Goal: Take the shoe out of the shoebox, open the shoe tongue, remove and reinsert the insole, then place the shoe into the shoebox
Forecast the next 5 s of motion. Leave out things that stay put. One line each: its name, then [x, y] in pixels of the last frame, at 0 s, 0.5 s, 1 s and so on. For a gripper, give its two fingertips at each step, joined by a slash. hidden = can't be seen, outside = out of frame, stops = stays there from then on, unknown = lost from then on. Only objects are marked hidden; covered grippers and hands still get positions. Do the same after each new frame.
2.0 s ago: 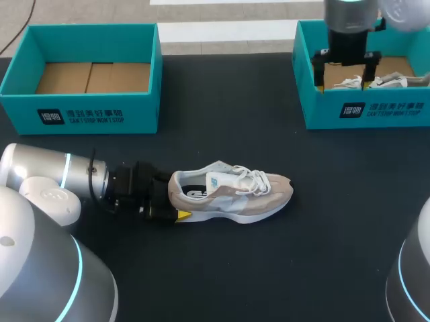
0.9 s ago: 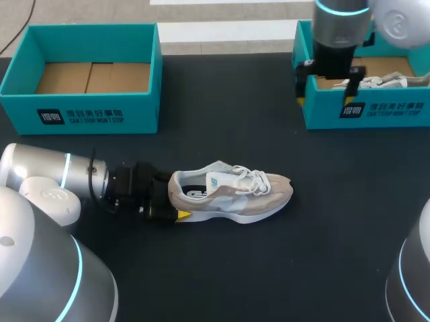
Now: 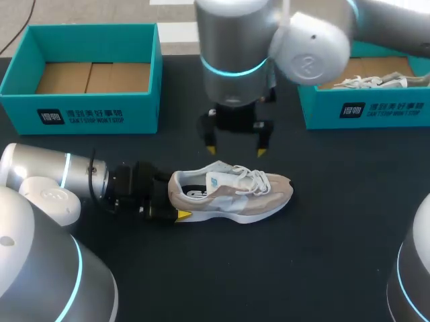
robot's right gripper: [216, 154]/[254, 156] [201, 162]/[239, 165] [202, 174]/[240, 173] [194, 188]/[229, 182] [203, 195]/[236, 185] [219, 191]/[244, 182] [233, 179]/[235, 178] [275, 174]/[276, 174] [284, 185]/[286, 185] [274, 183]/[301, 185] [268, 171]/[303, 173]

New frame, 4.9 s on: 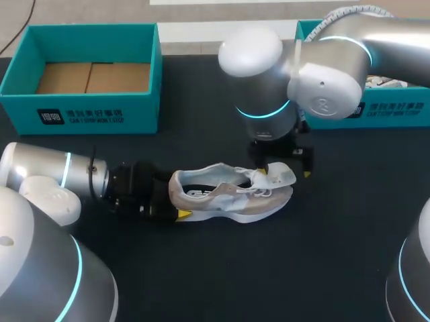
robot's right gripper: [268, 174]/[303, 176] [257, 157]/[294, 157] [219, 147]/[258, 142] [199, 158]/[211, 152] [199, 173]/[199, 173] [200, 176]/[200, 176] [208, 182]/[208, 182] [214, 181]/[214, 181] [209, 181]/[209, 181] [214, 186]/[214, 186] [221, 190]/[221, 190]

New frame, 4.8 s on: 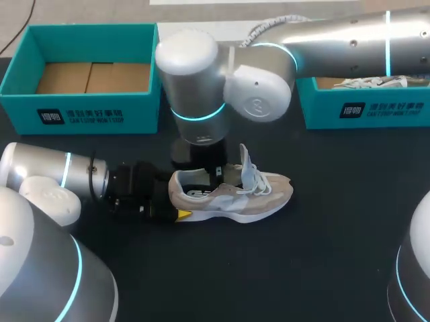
black insole with white logo: [227, 195] [227, 195] [227, 195] [228, 195] [230, 187] [220, 180] [208, 179] stops
robot's right gripper: [220, 188]/[220, 188] [219, 194]/[219, 184] [215, 202]/[215, 194] [217, 199]/[217, 199] [228, 178]/[228, 178] [211, 165]/[211, 165] [196, 165]/[195, 165] [202, 172]/[201, 154] [202, 175]/[201, 151] [203, 171]/[199, 158] [194, 174]/[189, 165]

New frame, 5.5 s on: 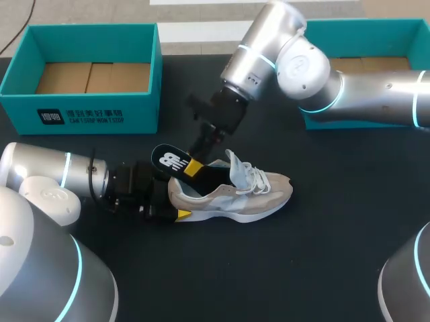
black insole with white logo: [206, 178] [205, 179] [195, 151] [186, 124] [178, 97] [176, 85] [178, 83] [202, 89] [232, 95] [256, 102] [258, 110]
robot's right gripper: [188, 177]/[185, 173] [184, 178]/[184, 178] [173, 143]/[172, 142] [171, 113]/[171, 113] [165, 88]/[165, 88] [158, 60]/[158, 60] [162, 62]/[161, 62] [200, 60]/[200, 60] [223, 68]/[223, 68] [245, 71]/[245, 71] [252, 84]/[252, 84]

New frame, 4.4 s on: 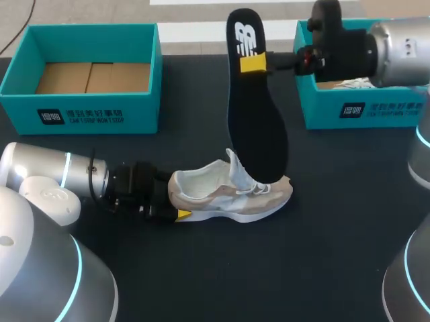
black insole with white logo: [256, 101] [258, 108] [260, 116] [262, 123] stops
robot's left gripper: [189, 188]/[190, 215] [189, 188]/[190, 215] [189, 188]/[190, 215] [189, 188]/[190, 215] [189, 187]/[190, 216] [182, 181]/[182, 211] [178, 175]/[178, 206] [173, 167]/[171, 198] [177, 164]/[174, 197] [180, 158]/[173, 189] [177, 158]/[181, 190]
robot's right gripper: [241, 69]/[240, 70] [252, 81]/[252, 82] [247, 96]/[246, 96] [248, 90]/[248, 90] stops

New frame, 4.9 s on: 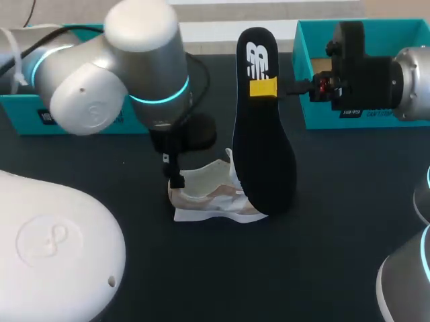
beige and white sneaker: [229, 193] [229, 193] [229, 193] [229, 193] [230, 193] [230, 193] [228, 191] [223, 188] [216, 185] [210, 183] [228, 186]
robot's left gripper: [179, 156]/[180, 188] [180, 159]/[184, 190] [182, 157]/[188, 187] [202, 152]/[207, 176] [211, 167]/[213, 178] [211, 180]/[212, 185] [217, 178]/[217, 180] [218, 170]/[217, 171] [217, 167]/[215, 168] [219, 163]/[217, 163] [238, 172]/[236, 171]

